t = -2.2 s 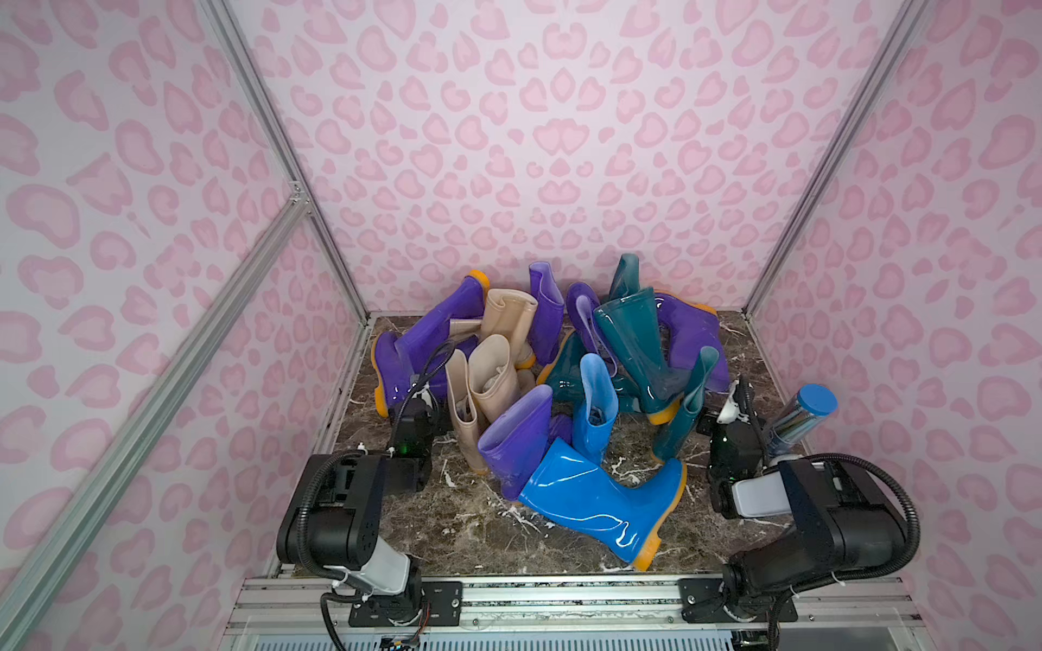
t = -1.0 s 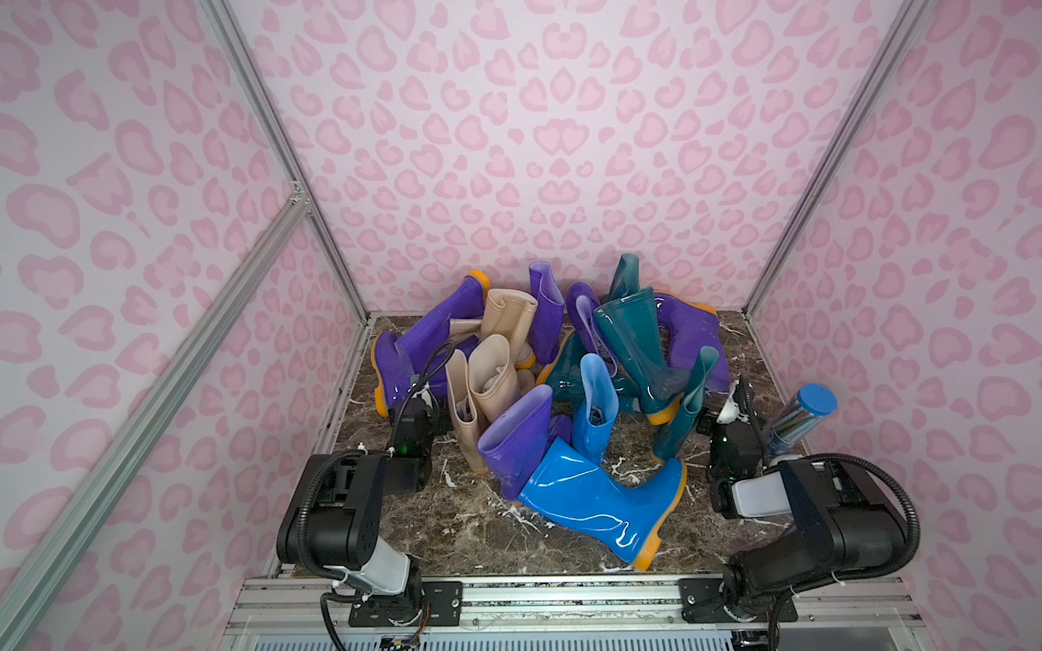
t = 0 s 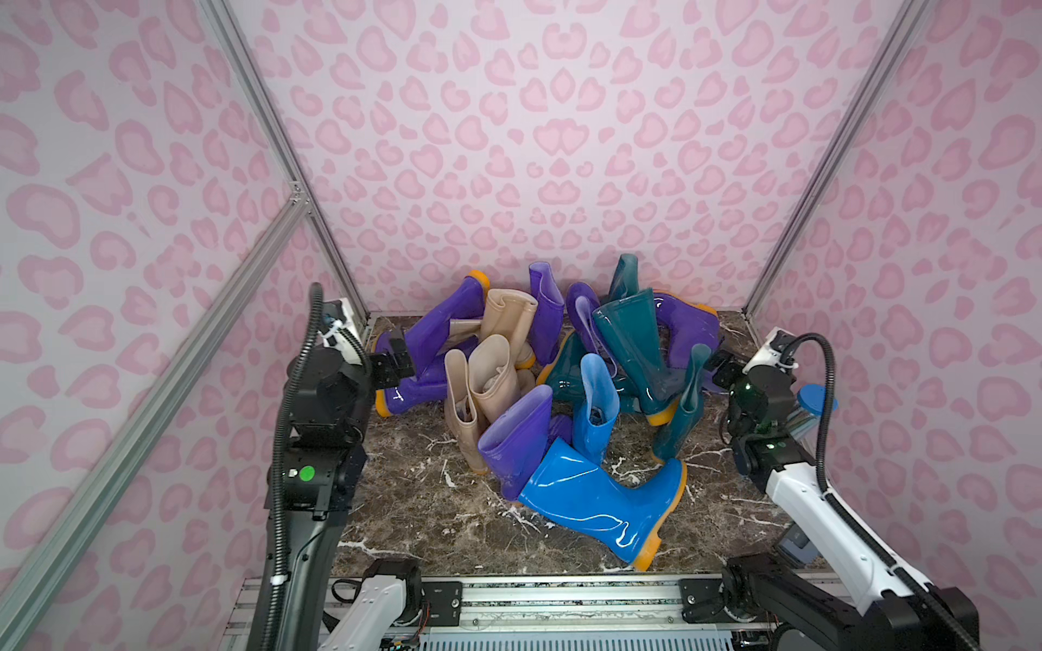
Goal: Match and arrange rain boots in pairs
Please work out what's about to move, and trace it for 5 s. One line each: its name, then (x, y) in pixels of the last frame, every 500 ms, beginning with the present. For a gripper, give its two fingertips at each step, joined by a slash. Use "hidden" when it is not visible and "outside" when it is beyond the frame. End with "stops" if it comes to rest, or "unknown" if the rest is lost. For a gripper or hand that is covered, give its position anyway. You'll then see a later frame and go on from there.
purple rain boot: (443, 322) (443, 322) (443, 322) (443, 319) (443, 314) (448, 277) (456, 296) (488, 285) (520, 273) (552, 262) (578, 267)
beige rain boot: (474, 330) (474, 330) (474, 330) (474, 330) (474, 330) (462, 321) (466, 322) (474, 318) (482, 315) (490, 311) (490, 311)
robot's left gripper: (339, 336)/(397, 326) (352, 335)/(396, 318) (374, 352)/(402, 324) (391, 341)/(426, 334) (412, 328)/(414, 327) (399, 251)/(402, 252) (422, 241)/(425, 242) (458, 267)/(461, 268) (373, 250)/(429, 263) (363, 318)/(399, 314) (405, 365)/(437, 375)
robot's right gripper: (725, 336)/(770, 357) (704, 308)/(731, 317) (593, 348)/(632, 336) (586, 349)/(626, 333) (581, 348)/(621, 332) (569, 329)/(608, 309) (520, 329)/(559, 294) (468, 332)/(501, 298) (515, 280)/(517, 278) (570, 286)/(571, 285) (608, 301)/(610, 300)

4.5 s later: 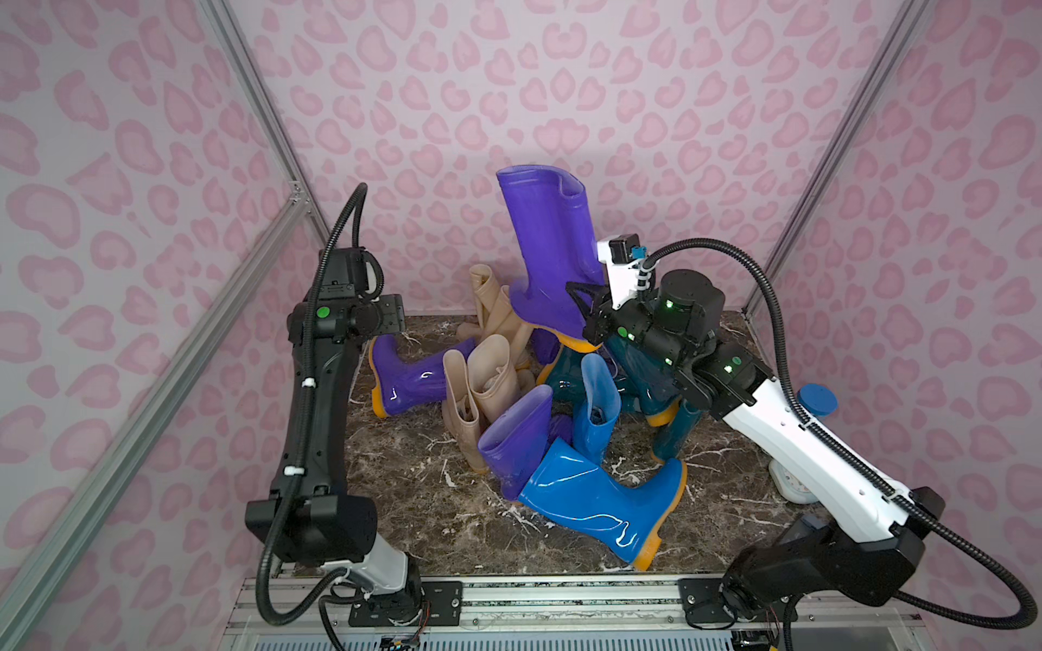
purple rain boot: (552, 262) (578, 267) (604, 272) (609, 275) (601, 278) (598, 280) (586, 285) (575, 286) (548, 290) (513, 299) (480, 309)
purple rain boot: (414, 376) (413, 375) (412, 373) (412, 373) (412, 373) (411, 367) (399, 374) (384, 390) (381, 395) (380, 397) (375, 402)
robot's left gripper: (363, 318)/(399, 314) (405, 365)/(437, 375) (423, 376)/(451, 391) (427, 388)/(453, 401) (428, 382)/(450, 396) (431, 384)/(432, 385) (397, 385)/(399, 384) (351, 410)/(388, 393) (344, 388)/(391, 364) (359, 395)/(383, 384) (345, 391)/(348, 390)
robot's right gripper: (569, 286)/(571, 285) (608, 301)/(610, 300) (621, 300)/(622, 299) (613, 301)/(615, 301) (608, 303)/(610, 303) (607, 304)/(609, 303) (596, 309)/(597, 309) (587, 311)/(588, 311) (568, 313)/(569, 313) (519, 331)/(520, 330) (491, 335)/(492, 334)

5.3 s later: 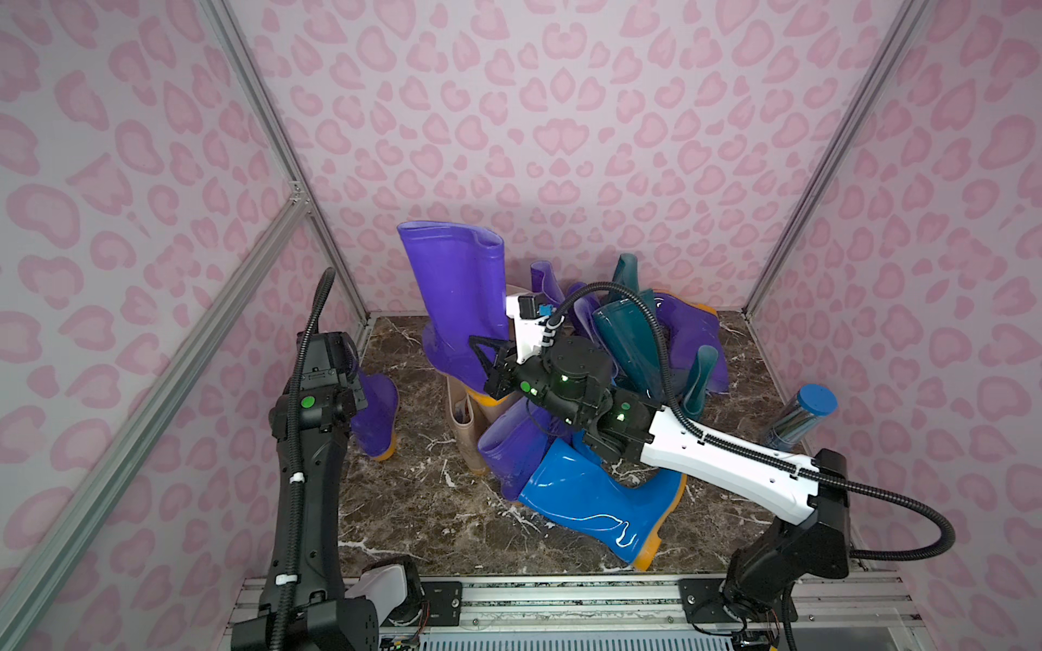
purple rain boot: (461, 314) (422, 345) (389, 373) (399, 396) (416, 422) (414, 432) stops
robot's left gripper: (324, 397)/(327, 396) (333, 403)/(336, 402) (340, 403)/(343, 402) (337, 402)/(354, 393) (324, 379)/(362, 359) (371, 356)/(406, 343) (433, 357)/(461, 352) (436, 382)/(477, 374) (450, 390)/(474, 385) (446, 395)/(469, 389) (453, 411)/(474, 406)
robot's right gripper: (467, 342)/(469, 341) (430, 375)/(432, 375) (406, 401)/(408, 400) (418, 427)/(419, 427) (399, 458)/(434, 440) (421, 423)/(460, 398) (539, 327)/(578, 318) (538, 330)/(574, 320) (549, 331)/(582, 323) (546, 331)/(577, 323) (542, 334)/(573, 325)

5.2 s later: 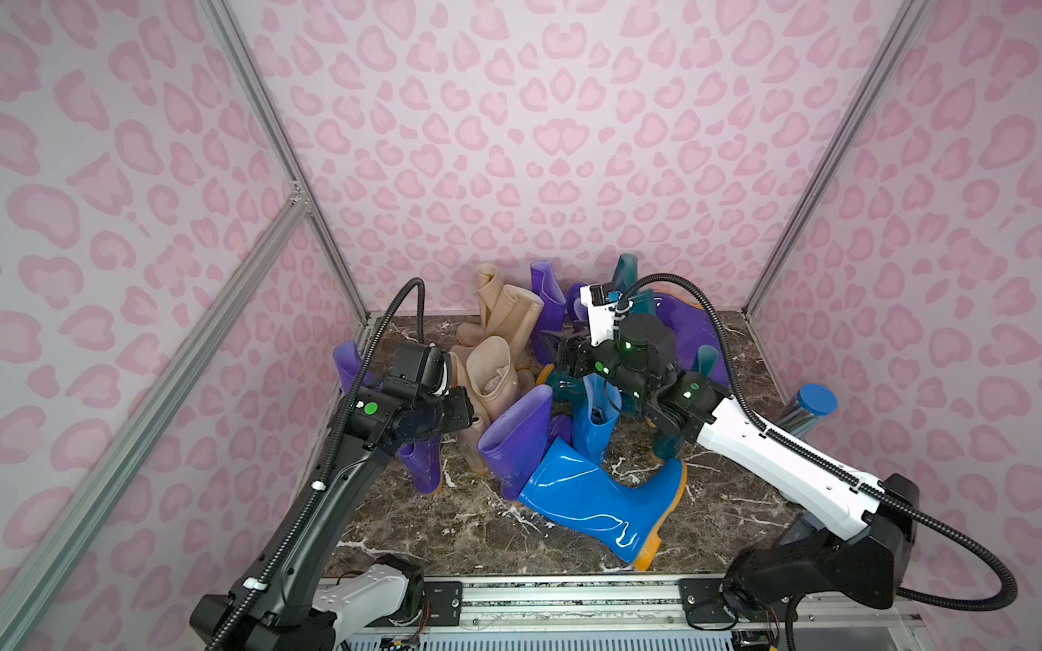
beige rain boot: (467, 415) (461, 402) (442, 375) (420, 340) (399, 322) (382, 322) (376, 328) stops
robot's left gripper: (459, 413)/(472, 410) (458, 388)/(459, 388) (431, 344)/(432, 344) (415, 298)/(417, 298) (393, 281)/(394, 281) (366, 305)/(367, 305) (349, 288)/(373, 285) (454, 299)/(477, 297) (471, 370)/(512, 371) (459, 396)/(501, 395) (476, 376)/(512, 370)

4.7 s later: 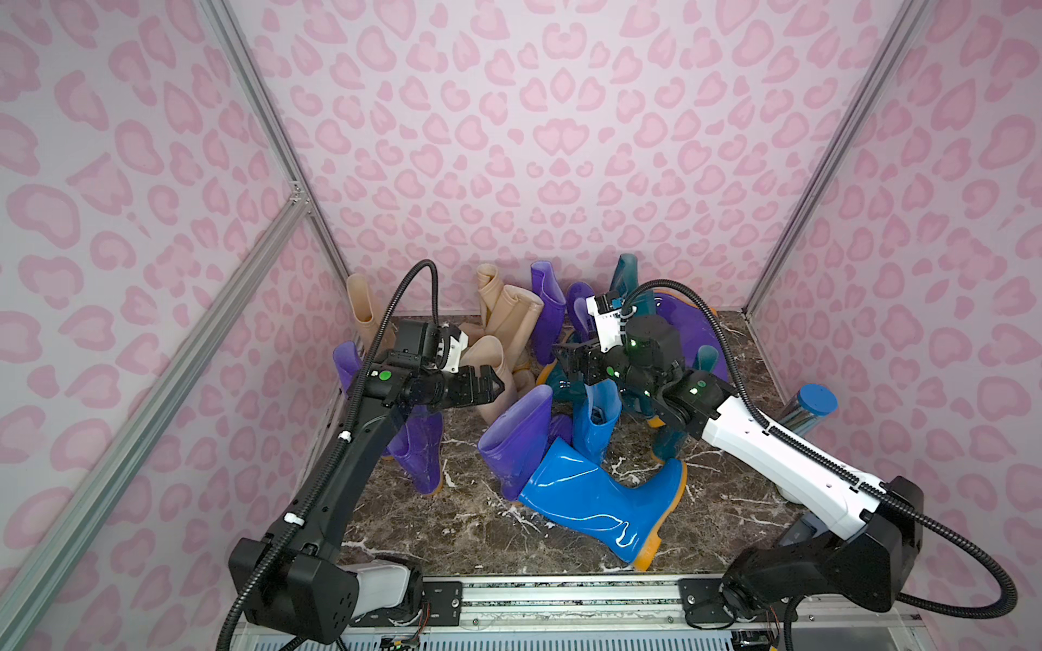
beige rain boot: (492, 382) (493, 382) (489, 379) (486, 365) (458, 308) (422, 296) (434, 293) (424, 306) (418, 322) (423, 329) (414, 339)
beige rain boot: (508, 332) (508, 332) (513, 331) (499, 350) (485, 366) stops
robot's left gripper: (466, 394)/(504, 387) (483, 374)/(514, 371) (490, 357)/(491, 357) (480, 337)/(481, 337) (429, 266)/(431, 266) (417, 253)/(419, 253) (423, 258)/(425, 258) (416, 277)/(418, 277) (410, 291)/(411, 290) (408, 296)/(415, 294) (393, 275)/(419, 267)

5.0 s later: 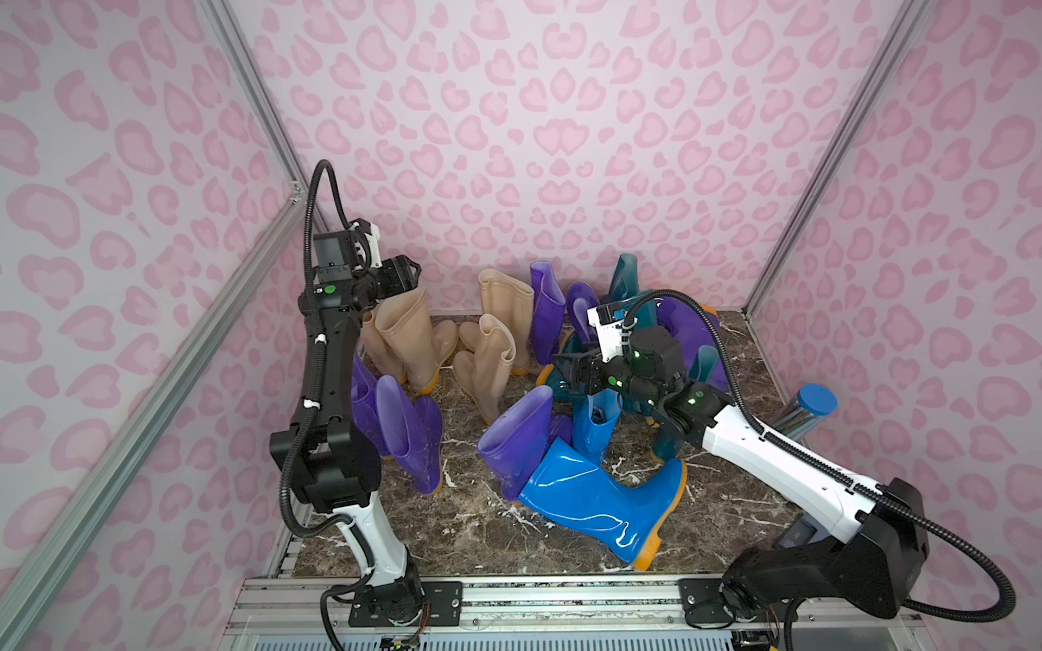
beige rain boot: (485, 366) (485, 366) (485, 366) (485, 366) (485, 366) (485, 366) (485, 367) (485, 369) (478, 374) (469, 379) (465, 384)
beige rain boot: (505, 317) (505, 317) (505, 317) (505, 317) (505, 317) (505, 317) (505, 317) (505, 317) (506, 326) (507, 336) (505, 349)
robot's left gripper: (393, 275)/(419, 267) (338, 286)/(378, 268) (355, 294)/(378, 283) (381, 294)/(383, 293) (379, 297)/(393, 292) (417, 272)/(443, 263) (502, 335)/(531, 331) (503, 352)/(527, 351) (499, 349)/(501, 350) (457, 359)/(460, 359) (456, 361)/(459, 362)
robot's right gripper: (552, 358)/(582, 347) (548, 362)/(579, 349) (556, 359)/(587, 347) (553, 361)/(582, 348) (546, 360)/(575, 347) (541, 334)/(564, 325) (529, 302)/(544, 297) (518, 298)/(534, 292) (508, 300)/(509, 299) (508, 313)/(509, 313) (508, 329)/(510, 328)

